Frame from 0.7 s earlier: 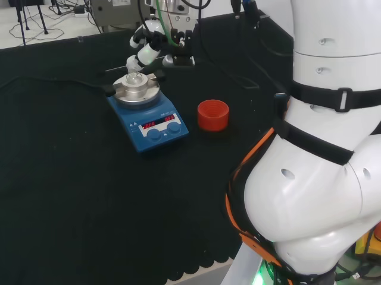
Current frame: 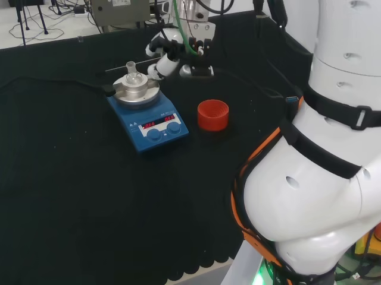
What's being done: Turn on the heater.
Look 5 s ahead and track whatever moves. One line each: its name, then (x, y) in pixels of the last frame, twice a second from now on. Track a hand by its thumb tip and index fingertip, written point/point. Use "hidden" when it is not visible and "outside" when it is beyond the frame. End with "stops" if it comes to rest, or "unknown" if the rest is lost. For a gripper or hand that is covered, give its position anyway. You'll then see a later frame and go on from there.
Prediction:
robot hand: (152, 74)/(149, 53) (168, 95)/(159, 74) (180, 114)/(167, 92) (182, 120)/(166, 98) (184, 125)/(165, 106) (182, 131)/(161, 117) (176, 137)/(154, 125) (173, 141)/(151, 129) stops

